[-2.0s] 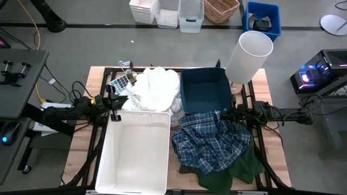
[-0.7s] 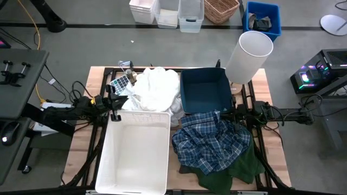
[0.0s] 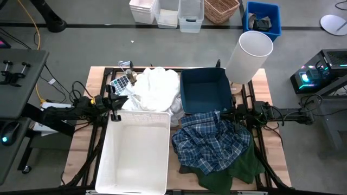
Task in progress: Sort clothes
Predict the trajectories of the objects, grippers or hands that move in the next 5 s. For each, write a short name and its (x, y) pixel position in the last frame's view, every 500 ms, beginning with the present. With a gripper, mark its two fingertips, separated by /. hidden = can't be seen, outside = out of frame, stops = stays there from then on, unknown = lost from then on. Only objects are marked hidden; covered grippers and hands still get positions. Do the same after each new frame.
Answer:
white garment: (150, 90) (150, 90) (150, 90) (150, 90) (150, 90) (150, 91) (150, 90) (152, 78) (137, 107) (133, 145) (140, 161)
left gripper: (128, 96)/(128, 99) (128, 96)/(128, 99) (119, 90)/(119, 93) (145, 86)/(144, 90) (153, 80)/(149, 90) (153, 83)/(151, 88) (152, 83)/(151, 86) (139, 75)/(138, 78) (121, 96)/(119, 98) (124, 131)/(122, 133) (140, 145)/(134, 151)

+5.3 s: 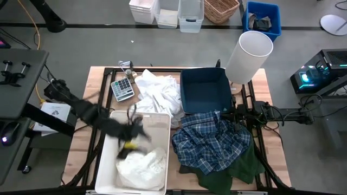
white dress shirt: (159, 97) (159, 97) (159, 98) (158, 95) (161, 88) (153, 113) (145, 138) (143, 143) stops
left gripper: (150, 138)/(138, 150) (164, 82)/(158, 93) (164, 90)/(160, 99) (158, 91)/(156, 93) (149, 77)/(148, 80) (141, 119)/(140, 121) (134, 160)/(132, 162) (138, 160)/(134, 163) (145, 149)/(139, 155) (152, 138)/(143, 147) (157, 126)/(149, 136)

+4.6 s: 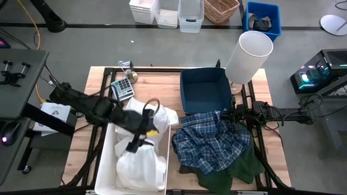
white dress shirt: (144, 144) (143, 144) (142, 145) (141, 145) (141, 145) (141, 145) (140, 145) (136, 144) (133, 142) (132, 143) (132, 148)
left gripper: (153, 135)/(144, 145) (157, 123)/(150, 134) (161, 112)/(156, 123) (165, 100)/(162, 112) (168, 101)/(164, 113) (170, 101)/(167, 114) (169, 105)/(167, 117) (165, 111)/(164, 117) (158, 109)/(157, 112) (140, 123)/(138, 126) (125, 152)/(122, 155)

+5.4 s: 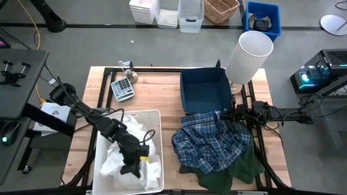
blue plaid shirt: (210, 142) (210, 142) (210, 142) (210, 142) (210, 142) (210, 142) (210, 142) (210, 142) (210, 142) (210, 142) (209, 131)
left gripper: (133, 158)/(130, 160) (136, 144)/(131, 150) (139, 131)/(132, 139) (142, 118)/(133, 128) (151, 99)/(146, 107) (160, 79)/(159, 85) (165, 67)/(166, 72) (164, 65)/(165, 70) (161, 72)/(164, 77) (161, 71)/(164, 77) (164, 64)/(166, 71)
right gripper: (221, 116)/(221, 114) (221, 116)/(221, 114) (221, 116)/(221, 114) (221, 116)/(221, 114) (225, 109)/(225, 106) (229, 102)/(230, 99) (228, 108)/(229, 104) (220, 133)/(218, 126) (208, 150)/(202, 136) (203, 145)/(202, 142) (213, 126)/(212, 123)

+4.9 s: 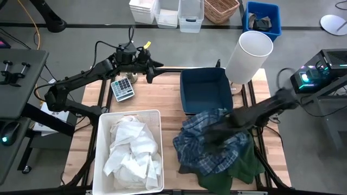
blue plaid shirt: (209, 142) (210, 87) (237, 49) (227, 61) (216, 74) (209, 83) (207, 88) (206, 92) stops
right gripper: (207, 140)/(205, 137) (240, 69)/(240, 67) (270, 29)/(269, 27) (254, 46)/(253, 43) (237, 62)/(237, 59) (224, 76)/(224, 73) (214, 89)/(214, 84) (204, 101)/(204, 94) (214, 116)/(213, 105) (221, 130)/(219, 119) (215, 130)/(213, 119)

